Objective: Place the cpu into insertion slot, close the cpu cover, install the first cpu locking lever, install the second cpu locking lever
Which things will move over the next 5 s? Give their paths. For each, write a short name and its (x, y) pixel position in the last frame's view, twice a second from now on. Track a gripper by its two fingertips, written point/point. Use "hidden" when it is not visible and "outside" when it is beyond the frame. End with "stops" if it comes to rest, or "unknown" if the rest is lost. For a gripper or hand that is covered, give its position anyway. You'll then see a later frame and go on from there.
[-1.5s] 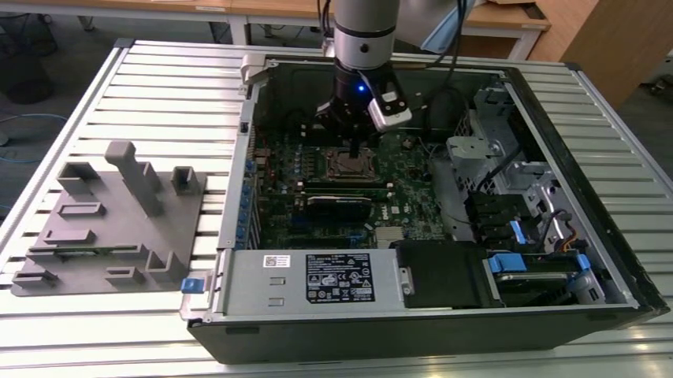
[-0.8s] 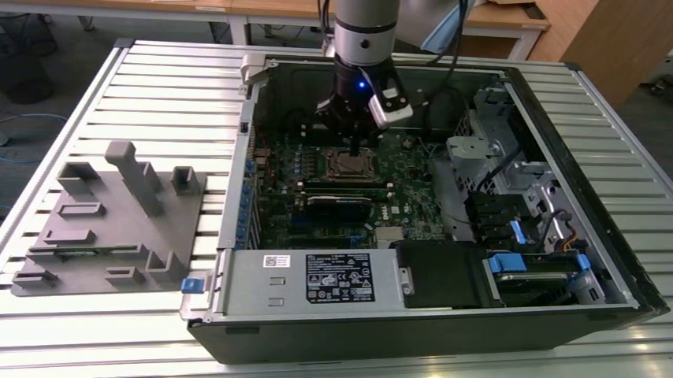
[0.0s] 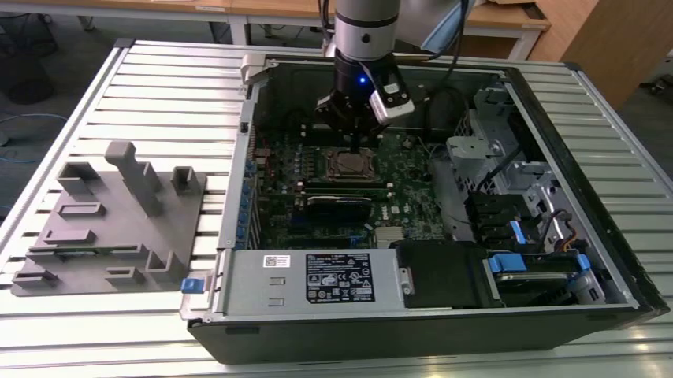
gripper: (355, 158)/(355, 158) (355, 158)/(355, 158) (355, 159)/(355, 159) (356, 163)/(355, 163) (356, 166)/(356, 166) (357, 170)/(356, 170) (357, 173)/(357, 173) (357, 175)/(357, 175) stops

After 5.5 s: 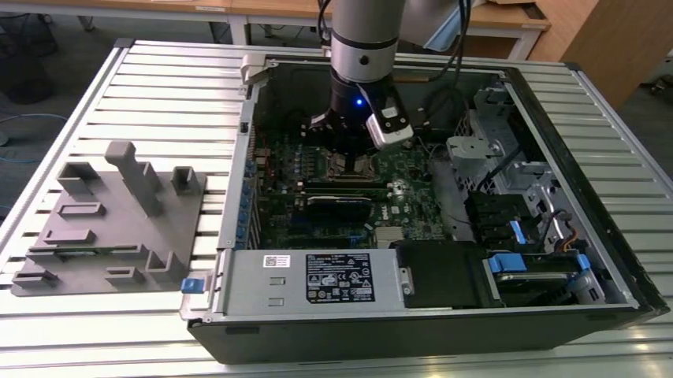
gripper: (350, 177)/(350, 177) (350, 177)/(349, 177) (349, 177)/(348, 177) (348, 178)/(348, 178) (348, 178)/(347, 178) (341, 180)/(341, 180) (340, 181)/(339, 181) stops

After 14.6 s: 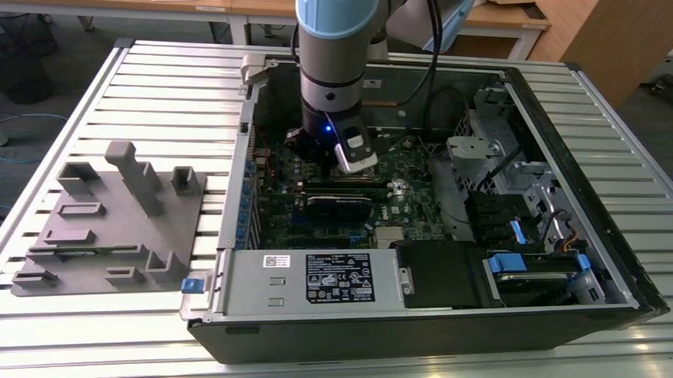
gripper: (328, 181)/(327, 181) (328, 181)/(327, 181) (328, 182)/(327, 182) (328, 184)/(328, 184) (328, 183)/(328, 183) (328, 181)/(328, 181) (329, 175)/(328, 175) (329, 171)/(329, 171) (333, 170)/(333, 170) (340, 170)/(340, 170) (347, 170)/(347, 170)

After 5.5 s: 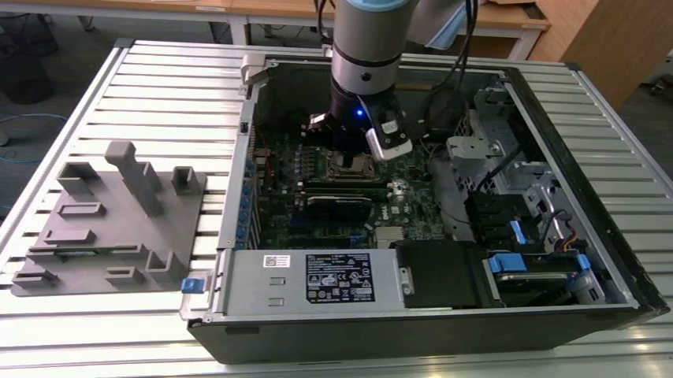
gripper: (349, 171)/(349, 171) (350, 172)/(350, 172) (351, 174)/(351, 174) (350, 176)/(350, 176) (346, 179)/(345, 179) (339, 181)/(339, 181) (337, 184)/(336, 184) (335, 187)/(334, 187) stops

